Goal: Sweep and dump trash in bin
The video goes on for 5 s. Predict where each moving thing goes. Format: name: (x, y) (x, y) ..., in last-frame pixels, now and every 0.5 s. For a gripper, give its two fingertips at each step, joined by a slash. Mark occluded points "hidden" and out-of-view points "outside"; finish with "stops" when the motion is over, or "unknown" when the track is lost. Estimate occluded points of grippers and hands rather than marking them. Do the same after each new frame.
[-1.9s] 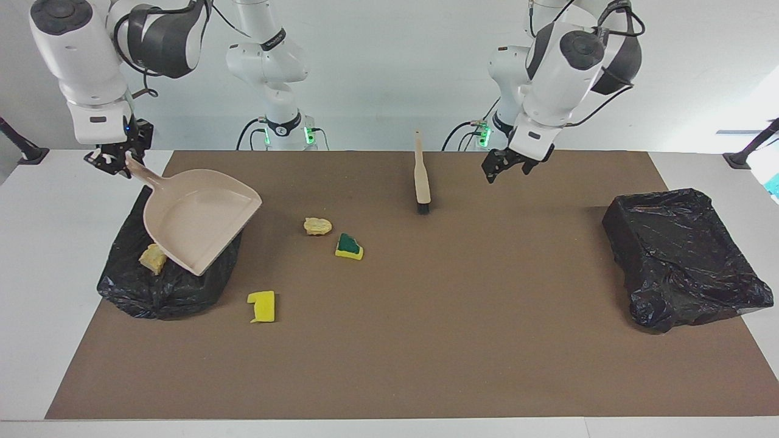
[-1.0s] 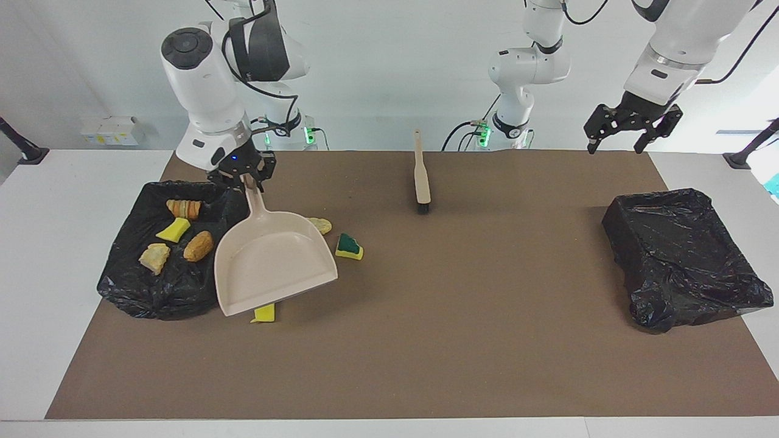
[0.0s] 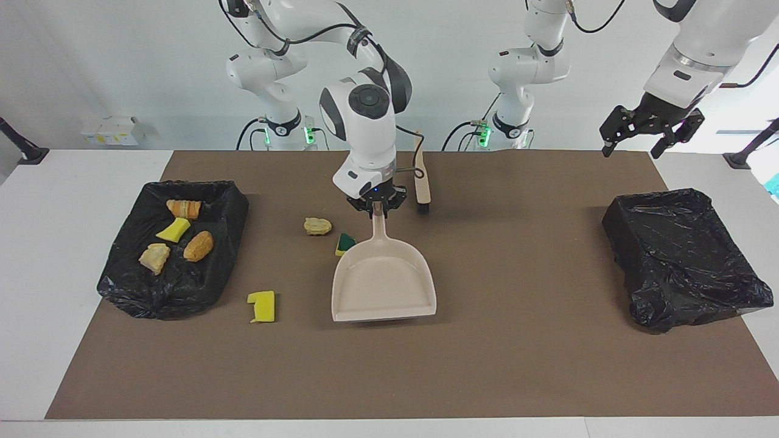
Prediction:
beige dustpan: (383, 276) (418, 290) stops
beige hand brush: (421, 178) hidden hidden (421, 178) (421, 178) (421, 178) (421, 178) (421, 178) (416, 175) (395, 175) (362, 190)
robot's left gripper: (610, 153)/(655, 154) (604, 150)/(649, 151) (605, 148)/(649, 149) (607, 148)/(652, 149) (611, 148)/(655, 148) (574, 169)/(616, 168) (512, 197)/(552, 197) (463, 216)/(499, 216) (425, 226)/(460, 225) (412, 238)/(445, 236) (409, 240)/(440, 238)
robot's right gripper: (372, 217)/(384, 216) (412, 235)/(424, 235) (413, 236)/(436, 236) (390, 196)/(425, 197) (391, 160)/(423, 159) (396, 148)/(425, 147) (403, 153)/(431, 152) (404, 155)/(429, 154) (410, 154)/(418, 154) (393, 145)/(401, 146) (364, 161)/(372, 162)

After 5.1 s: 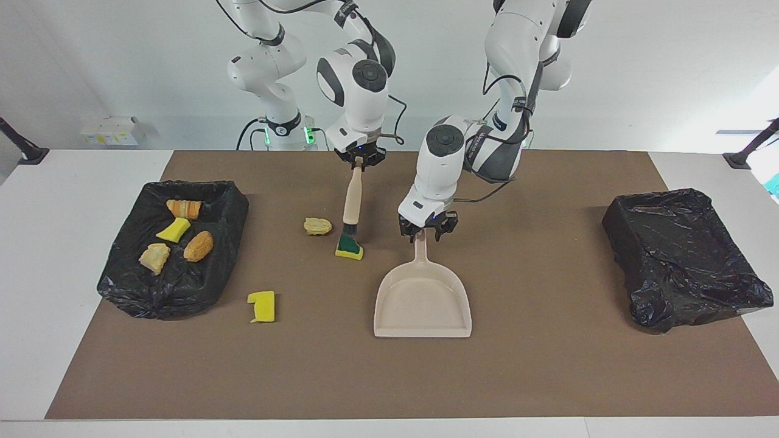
beige dustpan: (422, 293) (425, 293) (442, 285) (458, 269) (465, 244) (465, 232) (462, 239) (462, 242) (466, 243) stops
beige hand brush: (353, 198) (310, 238) (267, 275) (258, 297) (304, 286) (353, 265) (341, 250) (294, 238) (282, 226) (292, 221) (325, 227)
yellow notched sponge piece: (262, 307) (262, 307) (262, 307) (275, 303) (318, 288) (370, 264) (360, 255) (314, 251) (300, 243) (305, 239) (336, 245)
small bread piece: (318, 225) (318, 225) (318, 225) (318, 225) (318, 225) (318, 225) (318, 225) (318, 225) (318, 224) (323, 224) (347, 225)
robot's left gripper: (412, 241)/(436, 240) (417, 241)/(429, 241) (451, 234)/(462, 237) (500, 214)/(511, 221) (514, 204)/(522, 213) (516, 204)/(521, 214) (512, 214)/(516, 224) (513, 218)/(517, 228) (518, 220)/(523, 229) stops
robot's right gripper: (354, 168)/(363, 170) (305, 206)/(314, 206) (240, 244)/(251, 243) (239, 266)/(249, 264) (289, 252)/(298, 250) (328, 238)/(336, 234) (325, 221)/(333, 216) (272, 206)/(281, 204) (273, 189)/(282, 187) (296, 189)/(304, 189) (326, 196)/(335, 196)

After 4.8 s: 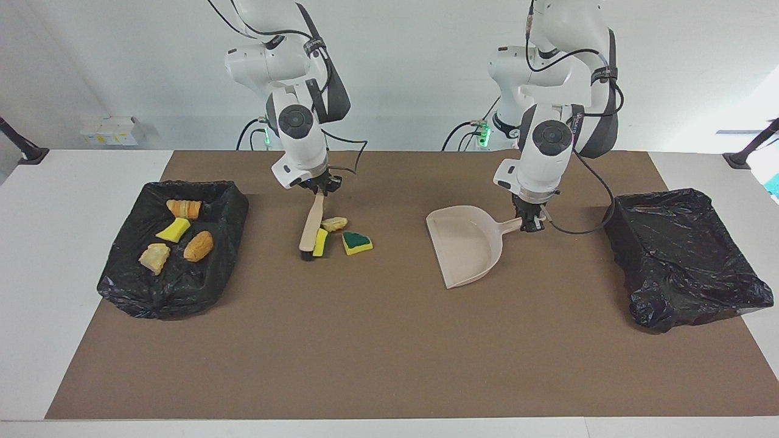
beige dustpan: (469, 243) (469, 243) (469, 243) (469, 243) (469, 243) (480, 241) (494, 238) (497, 238) (505, 241) stops
beige hand brush: (312, 224) (360, 230) (411, 225) (436, 215) (431, 204) (409, 195) (394, 184) (407, 184) (417, 199) (442, 205) (461, 206)
yellow notched sponge piece: (320, 242) (374, 249) (428, 245) (455, 239) (452, 239) (461, 238) (473, 235) (476, 235) (484, 239) (485, 239) (491, 237)
green and yellow sponge piece: (357, 243) (391, 247) (444, 244) (469, 241) (469, 240) (478, 238) (490, 236) (494, 236) (503, 239) (503, 240) (510, 241)
small bread piece: (333, 224) (379, 224) (419, 217) (431, 213) (438, 215) (444, 220) (446, 224) (446, 223) (454, 225) (461, 226) (481, 226)
robot's left gripper: (520, 220)/(524, 229) (520, 220)/(524, 229) (520, 220)/(524, 230) (520, 220)/(525, 230) (520, 220)/(525, 230) (534, 229)/(538, 239) (547, 232)/(548, 242) (551, 232)/(553, 242) (559, 233)/(562, 242) stops
robot's right gripper: (319, 193)/(327, 194) (359, 200)/(367, 200) (405, 195)/(413, 194) (436, 186)/(445, 185) (433, 171)/(442, 170) (392, 163)/(401, 162) (387, 152)/(395, 151) (397, 154)/(405, 153) (407, 174)/(415, 173) (437, 177)/(445, 177) (474, 180)/(483, 180)

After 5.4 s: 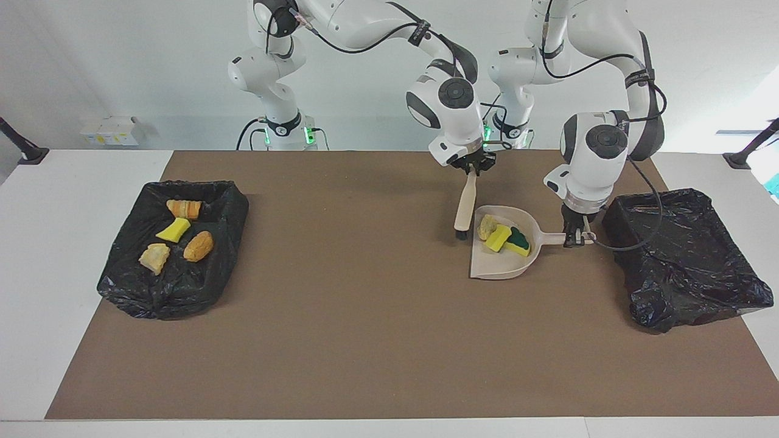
beige dustpan: (510, 241) (534, 236) (573, 222) (635, 217) (698, 223) (740, 233) (752, 239) (762, 228) (759, 224) (756, 219) (706, 230)
beige hand brush: (466, 203) (442, 190) (419, 173) (413, 170) stops
yellow notched sponge piece: (498, 237) (521, 231) (561, 218) (624, 213) (686, 218) (729, 228) (726, 239) (697, 248) (689, 249) (680, 249) (680, 249)
green and yellow sponge piece: (516, 242) (539, 236) (581, 224) (645, 217) (711, 218) (757, 224) (753, 228) (734, 228) (719, 239) (704, 249) hidden
small bread piece: (488, 226) (508, 219) (544, 207) (601, 204) (659, 212) (691, 227) (661, 247) stops
robot's left gripper: (568, 236)/(569, 246) (592, 232)/(594, 242) (634, 214)/(638, 225) (699, 196)/(707, 205) (765, 185)/(777, 194) outside outside outside outside outside (771, 171)/outside
robot's right gripper: (470, 173)/(479, 174) (440, 161)/(449, 161) (414, 148)/(421, 148) (406, 146)/(413, 146) (400, 144)/(428, 144) (389, 150)/(421, 147) (349, 159)/(385, 154) (268, 165)/(309, 158) (196, 164)/(241, 161) (160, 155)/(207, 155) (164, 154)/(210, 153)

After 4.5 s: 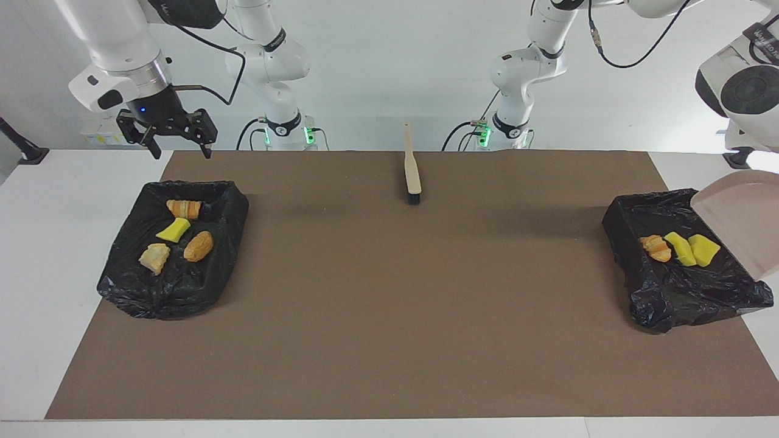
beige dustpan: (757, 219) (708, 230) (642, 248) (564, 265) (492, 278) (443, 287) (425, 293) (414, 299) (412, 305) stops
robot's left gripper: outside (773, 170)/outside (695, 189)/(709, 197) (596, 208)/(609, 213) (503, 221)/(515, 224) (438, 228)/(450, 230) (419, 233)/(430, 234) (409, 246)/(420, 247) (404, 250)/(425, 251) (409, 246)/(444, 248) (459, 236)/(497, 240)

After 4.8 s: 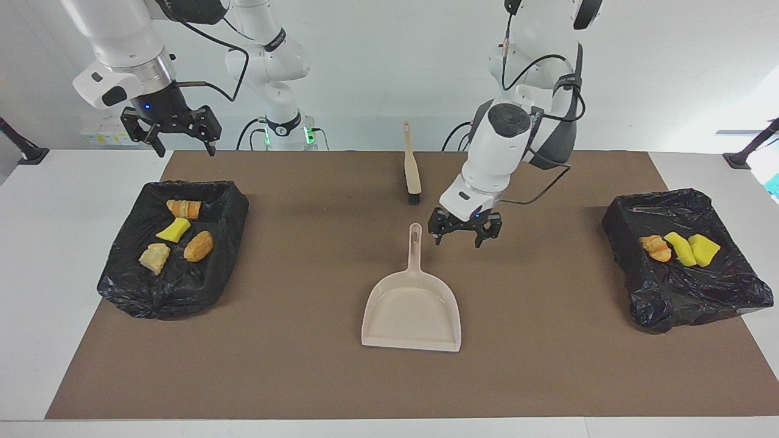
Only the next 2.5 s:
robot's left gripper: (441, 243)/(477, 245) (510, 211)/(549, 215) (561, 162)/(601, 165) (589, 137)/(632, 138) (603, 139)/(647, 139) (610, 144)/(654, 143)

